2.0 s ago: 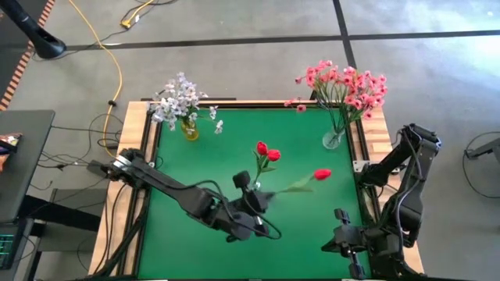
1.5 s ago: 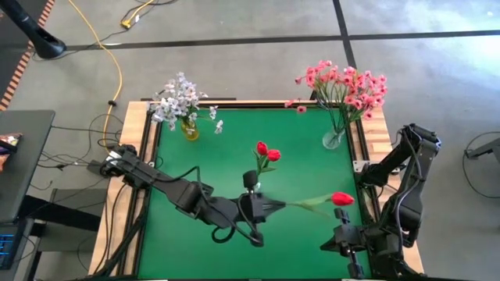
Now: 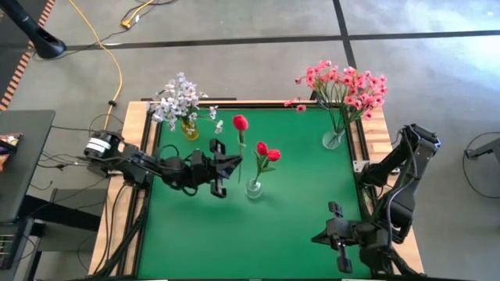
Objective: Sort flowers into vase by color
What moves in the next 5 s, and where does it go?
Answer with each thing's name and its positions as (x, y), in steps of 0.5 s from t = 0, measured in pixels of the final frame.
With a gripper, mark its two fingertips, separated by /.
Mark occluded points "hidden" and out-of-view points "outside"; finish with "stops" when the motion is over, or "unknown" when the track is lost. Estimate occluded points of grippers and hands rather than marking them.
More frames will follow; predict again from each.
red tulip: (241, 141) (255, 144) (255, 162) (266, 188) (287, 201) (287, 195) (287, 188) (287, 185) (286, 187) (285, 190) (282, 190)
robot's left gripper: (241, 159)/(241, 159) (255, 165)/(255, 165) (256, 168)/(256, 168) (261, 206)/(261, 206) (273, 209)/(273, 209) (275, 207)/(275, 207) (276, 201)/(276, 201) (276, 197)/(276, 197) (277, 197)/(277, 197) (280, 199)/(280, 206) (280, 203)/(280, 209)
robot's right gripper: (313, 241)/(313, 240) (313, 243)/(313, 242) (310, 240)/(310, 240) (289, 209)/(289, 208) (288, 223)/(285, 210) (281, 212)/(278, 195) (279, 208)/(277, 191) (277, 201)/(275, 191) (276, 195)/(275, 193) (277, 199)/(277, 199) (279, 202)/(279, 201)

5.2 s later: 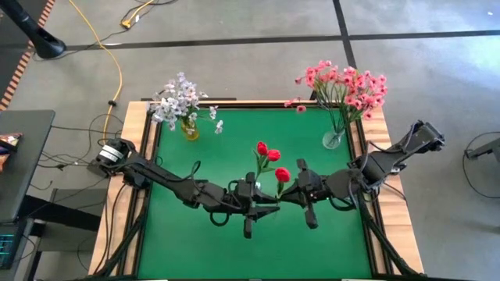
red tulip: (280, 188) (280, 187) (280, 183) (272, 175) (261, 165) (252, 155) (250, 149) (257, 159) (261, 164) (260, 172) (263, 172)
robot's left gripper: (280, 203)/(280, 209) (280, 204)/(280, 205) (280, 203)/(280, 203) (275, 190)/(275, 190) (263, 180)/(263, 180) (253, 166)/(253, 167) (255, 163)/(255, 163) (259, 171)/(259, 171) (261, 177)/(261, 177) (260, 181)/(260, 183) (250, 176)/(253, 183)
robot's right gripper: (276, 198)/(276, 198) (276, 195)/(275, 194) (276, 201)/(276, 193) (282, 207)/(281, 192) (293, 216)/(293, 200) (296, 218)/(296, 202) stops

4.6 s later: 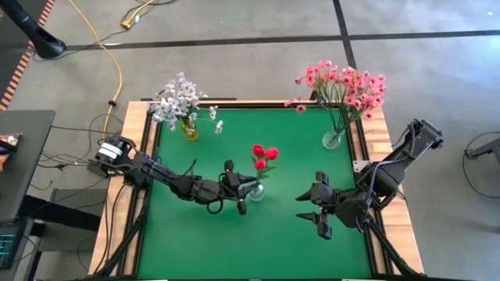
robot's left gripper: (259, 180)/(260, 183) (245, 176)/(248, 182) (224, 175)/(226, 181) (231, 150)/(233, 156) (230, 139)/(231, 145) (208, 136)/(209, 141) (197, 141)/(198, 146) (197, 146)/(198, 150) (194, 148)/(194, 151) stops
robot's right gripper: (296, 215)/(297, 200) (297, 214)/(298, 199) (306, 193)/(310, 180) (317, 163)/(319, 158) (301, 153)/(301, 153) (295, 146)/(295, 146) (304, 145)/(304, 145) (305, 149)/(305, 149) (309, 150)/(309, 149) stops

